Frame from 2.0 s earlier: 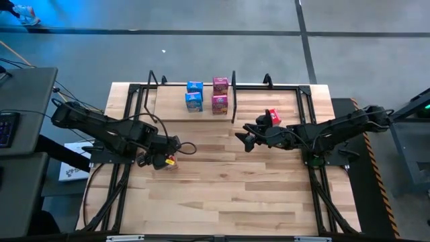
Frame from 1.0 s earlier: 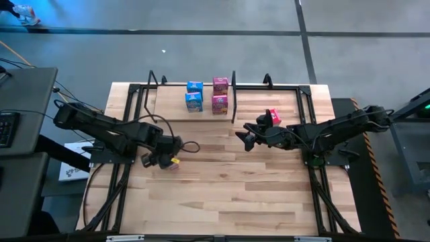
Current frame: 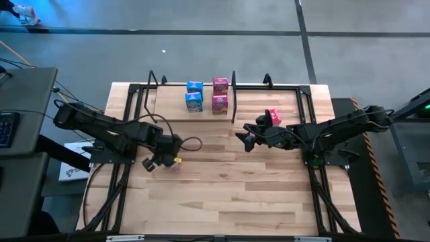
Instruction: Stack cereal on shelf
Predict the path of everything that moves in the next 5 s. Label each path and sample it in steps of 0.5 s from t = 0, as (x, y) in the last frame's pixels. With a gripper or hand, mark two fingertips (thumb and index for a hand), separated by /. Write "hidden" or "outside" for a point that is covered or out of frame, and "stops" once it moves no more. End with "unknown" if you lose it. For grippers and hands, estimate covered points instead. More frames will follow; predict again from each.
pink cereal box: (173, 161) hidden (170, 99) (171, 95) stops
hand on the left: outside outside (135, 233)/(134, 229) (131, 231)/(133, 225) (128, 230)/(132, 222) (128, 230)/(133, 222) (129, 230)/(134, 222) (132, 230)/(136, 221) (130, 225)/(132, 216) outside outside
robot's left gripper: (173, 158)/(168, 162) (171, 118)/(168, 124) (168, 92)/(168, 98) (172, 90)/(171, 95) (170, 88)/(170, 93) (171, 88)/(171, 94) (171, 88)/(171, 95) (173, 88)/(173, 97) (175, 70)/(177, 80) (177, 51)/(183, 59) (179, 62)/(183, 71)
robot's right gripper: (236, 133)/(243, 127) (236, 133)/(243, 127) (236, 135)/(243, 128) (236, 134)/(243, 128) (236, 134)/(243, 128) (236, 134)/(243, 128) (236, 134)/(243, 128) (236, 134)/(243, 128) (236, 134)/(243, 128) (241, 113)/(249, 110) (261, 111)/(272, 106)

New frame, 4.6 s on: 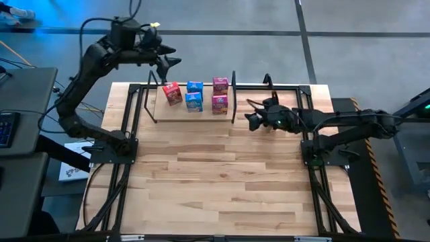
pink cereal box: hidden hidden (273, 120) (273, 120) (271, 122) (261, 136) (245, 150) (234, 155) (233, 157) stops
robot's left gripper: (176, 51)/(181, 60) (182, 72)/(185, 81) (180, 84)/(181, 91) (180, 84)/(181, 92) (184, 91)/(184, 99) (192, 111)/(192, 120) (211, 142)/(210, 153) (224, 153)/(222, 167) (226, 147)/(226, 162) (227, 154)/(226, 168) (228, 155)/(227, 165)
robot's right gripper: (244, 114)/(253, 110) (266, 113)/(277, 108) (268, 115)/(279, 112) (267, 119)/(278, 116) (269, 119)/(275, 118) (261, 130)/(265, 127) (245, 149)/(246, 145) (236, 152)/(237, 148) (236, 159)/(237, 155) (233, 156)/(233, 152) (234, 157)/(234, 152)

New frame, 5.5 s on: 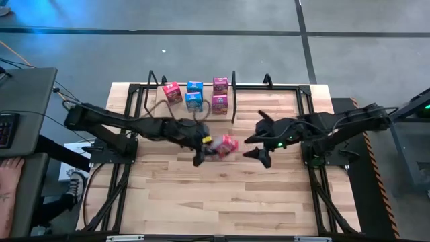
pink cereal box: (224, 147) (183, 118) (180, 113) (176, 108) (174, 106) (172, 110) (171, 112) (176, 110) (177, 110) (181, 106) (180, 105)
robot's left gripper: (217, 147)/(218, 154) (180, 122)/(184, 126) (167, 113)/(172, 116) (168, 109)/(174, 111) (170, 109)/(175, 111) (169, 109)/(177, 113) (169, 109)/(178, 112) (173, 103)/(182, 108) (176, 104)/(180, 106) (181, 98)/(185, 100) (179, 99)/(183, 100)
robot's right gripper: (242, 154)/(243, 143) (246, 142)/(251, 130) (245, 138)/(251, 128) (245, 135)/(252, 126) stops

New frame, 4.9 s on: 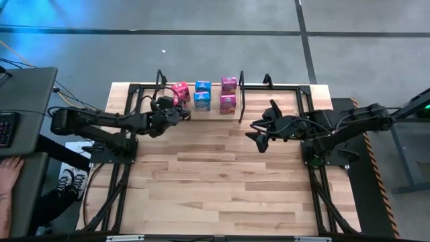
robot's left gripper: (177, 98)/(182, 100) (181, 99)/(186, 101) (180, 100)/(185, 101) (180, 98)/(188, 100) (178, 95)/(187, 98) (176, 90)/(185, 94) (194, 116)/(194, 116) (192, 109)/(192, 109) (186, 110)/(186, 110) (188, 114)/(188, 114) (188, 116)/(188, 116)

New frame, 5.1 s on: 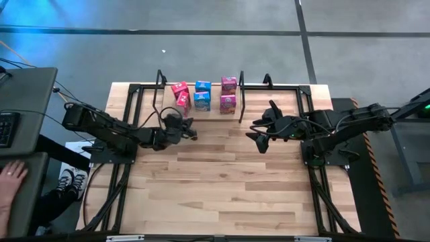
bystander's hand: (3, 171)/(11, 163) (5, 173)/(15, 163) (5, 172)/(15, 162) (5, 171)/(15, 160) (5, 169)/(15, 159) (4, 168)/(15, 158) (3, 167)/(14, 158) (2, 166)/(13, 158) (4, 167)/(15, 158) (7, 168)/(18, 158) (9, 169)/(20, 159)
robot's left gripper: (192, 119)/(192, 119) (194, 113)/(194, 113) (186, 110)/(186, 110) (182, 109)/(182, 109) (177, 107)/(177, 107) (179, 109)/(179, 109) (171, 110)/(171, 110) (179, 116)/(179, 116) (172, 110)/(172, 110) (170, 106)/(170, 106) (171, 102)/(171, 102)

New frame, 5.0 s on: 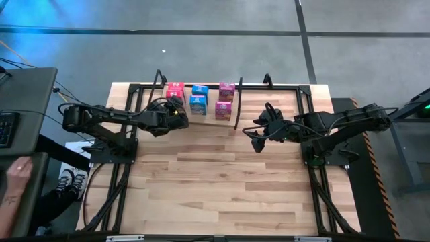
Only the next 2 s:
bystander's hand: (9, 169)/(20, 159) (9, 169)/(19, 159) (8, 169)/(18, 159) (3, 174)/(8, 166) (0, 178)/(2, 172)
robot's left gripper: (171, 102)/(171, 102) (173, 111)/(173, 111) (179, 121)/(179, 121) (165, 129)/(165, 129) (165, 137)/(165, 137)
robot's right gripper: (245, 132)/(253, 122) (245, 132)/(252, 122) (241, 127)/(246, 120) (244, 127)/(245, 127) (247, 134)/(247, 134)

